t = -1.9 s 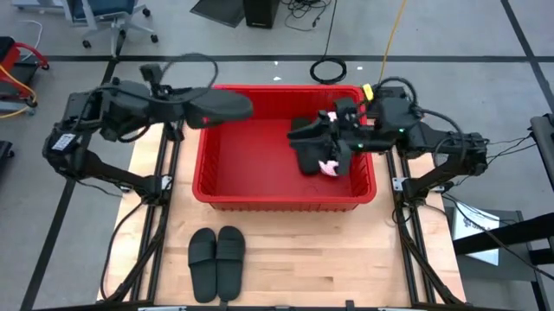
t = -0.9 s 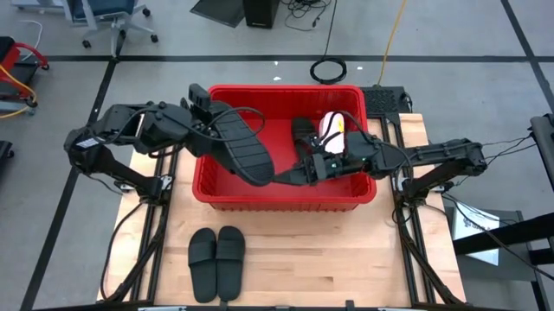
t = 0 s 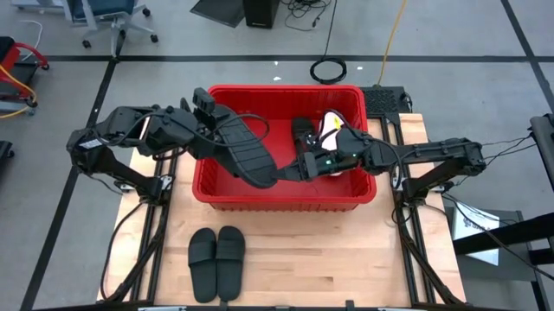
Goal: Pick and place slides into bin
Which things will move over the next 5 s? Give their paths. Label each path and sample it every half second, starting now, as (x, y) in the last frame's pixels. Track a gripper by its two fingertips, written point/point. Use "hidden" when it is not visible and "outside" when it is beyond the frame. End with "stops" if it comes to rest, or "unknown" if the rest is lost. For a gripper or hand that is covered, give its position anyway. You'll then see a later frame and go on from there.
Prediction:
black slide sandal: (244, 148) (247, 149) (248, 149) (249, 149) (249, 145) (248, 137) (247, 129) (260, 117) (277, 104) (301, 102) (314, 115)
robot's left gripper: (227, 115)/(226, 119) (228, 117)/(228, 120) (236, 118)/(235, 121) (236, 117)/(235, 122) (226, 112)/(227, 118) (211, 104)/(212, 111) (207, 98)/(209, 105) (207, 84)/(210, 98) (181, 64)/(195, 85) stops
robot's right gripper: (273, 173)/(272, 175) (275, 166)/(272, 168) (275, 170)/(273, 171) (274, 170)/(273, 171) (274, 168)/(273, 168) (282, 150)/(280, 150) (289, 144)/(287, 145) (289, 141)/(288, 141) (293, 132)/(293, 132) (320, 114)/(320, 115) (329, 139)/(328, 139)

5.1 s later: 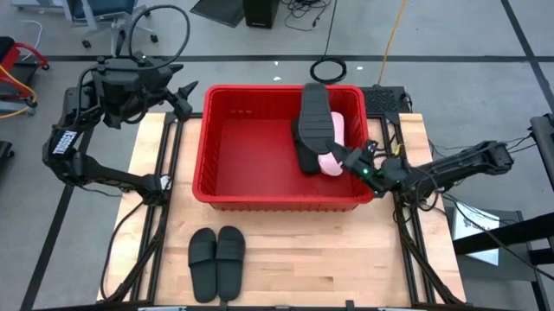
black slide sandal: (316, 118) (306, 130) (306, 131) (305, 131) (302, 138) (291, 160) (280, 166) stops
robot's left gripper: (182, 67)/(196, 82) (184, 65)/(198, 80) (185, 66)/(199, 81) (185, 66)/(199, 81) (184, 68)/(198, 84) (181, 70)/(195, 86) (185, 74)/(197, 90) (207, 98)/(213, 115) (264, 138)/(267, 150) (271, 157)/(275, 168) (273, 164)/(277, 174)
robot's right gripper: (328, 140)/(328, 140) (317, 141)/(317, 142) (313, 136)/(313, 137) (314, 135)/(314, 137) (314, 134)/(314, 137) (315, 128)/(313, 136) (311, 130)/(310, 135) (304, 129)/(304, 128) stops

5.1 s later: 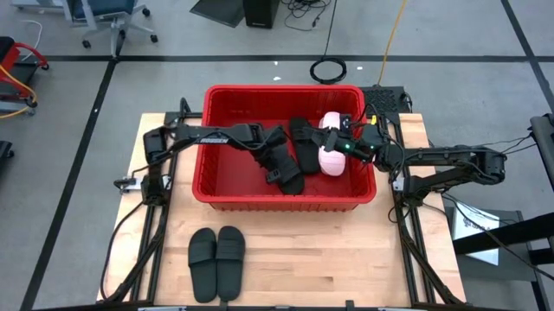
black slide sandal: (280, 166) (281, 160) (280, 147) (279, 138) (278, 128) (277, 119) (279, 120) (280, 119) (281, 126) (301, 127) (315, 129)
robot's left gripper: (274, 167)/(278, 178) (278, 171)/(278, 171) (270, 153)/(270, 153) (257, 110)/(257, 110) (266, 127)/(266, 127) (279, 139)/(279, 139) (285, 140)/(285, 140) (267, 125)/(268, 129) (232, 97)/(237, 106) (225, 102)/(230, 110) (226, 103)/(230, 112)
robot's right gripper: (304, 128)/(305, 127) (304, 128)/(304, 128) (304, 128)/(304, 130) (307, 125)/(303, 131) (313, 116)/(306, 123) (314, 116)/(307, 122) (309, 121)/(307, 123) (311, 120)/(311, 120) (305, 136)/(305, 136) (314, 130)/(314, 130) (309, 140)/(309, 140)

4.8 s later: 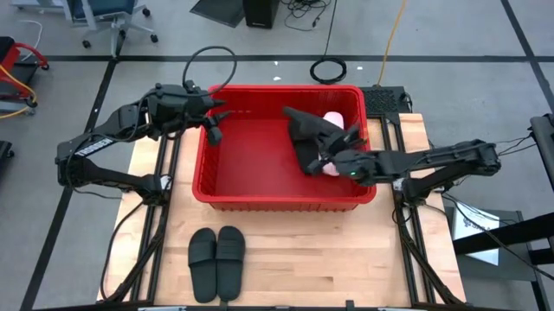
black slide sandal: (313, 127) (317, 133) (314, 136) (310, 138) (306, 140) (305, 145) (303, 150) (300, 153) stops
black slide sandal: (305, 146) (305, 146) (305, 146) (304, 149) (302, 152) (300, 158) (298, 160) stops
robot's right gripper: (315, 135)/(315, 135) (310, 141)/(310, 141) (307, 146)/(307, 146) (300, 156)/(302, 154) (299, 165)/(304, 157) (300, 180)/(309, 164) (316, 179)/(326, 163) (307, 178)/(317, 164) (304, 194)/(310, 180) (289, 168)/(294, 158) (268, 174)/(272, 164)

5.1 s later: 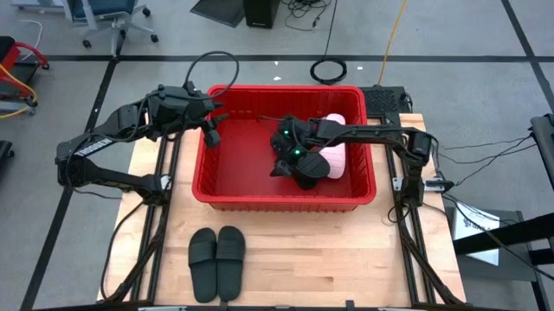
black slide sandal: (297, 162) (300, 160) (303, 154) stops
robot's left gripper: (222, 105)/(227, 114) (222, 106)/(227, 115) (222, 105)/(227, 114) (220, 103)/(225, 112) (206, 109)/(209, 119) (196, 148)/(189, 157) (170, 215)/(153, 222) (162, 285)/(145, 291) (181, 289)/(172, 300) (198, 266)/(195, 277) (205, 259)/(204, 269)
robot's right gripper: (269, 175)/(273, 164) (278, 164)/(285, 150) (286, 150)/(297, 138) (276, 133)/(288, 121) (261, 102)/(269, 97) (261, 110)/(259, 103) (274, 129)/(261, 118) (283, 146)/(265, 134) (288, 183)/(275, 164) (281, 191)/(272, 171) (272, 192)/(263, 175)

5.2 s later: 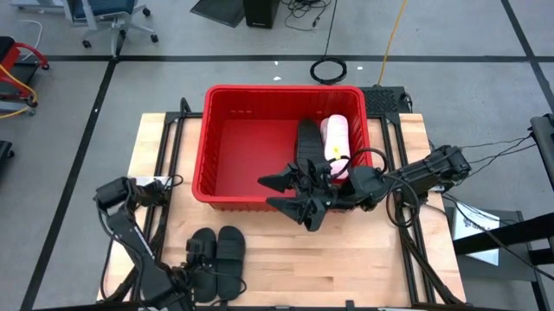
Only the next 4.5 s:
black slide sandal: (203, 264) (201, 265) (194, 269) (175, 282) (161, 244) (177, 161) (227, 139) (269, 128) (283, 143) (279, 144)
robot's left gripper: (207, 257)/(206, 267) (206, 242)/(206, 250) (202, 245)/(202, 245) (196, 262)/(196, 262) (189, 229)/(189, 229) (189, 131)/(189, 131) (242, 101)/(242, 101) (273, 107)/(273, 107) (288, 121)/(288, 121) (284, 126)/(284, 126)
robot's right gripper: (273, 196)/(263, 179) (273, 197)/(263, 179) (272, 194)/(262, 177) (271, 186)/(262, 169) (302, 160)/(286, 139) (316, 141)/(306, 118) (332, 84)/(342, 76) (350, 80)/(363, 70) (358, 81)/(371, 72) (361, 79)/(375, 71)

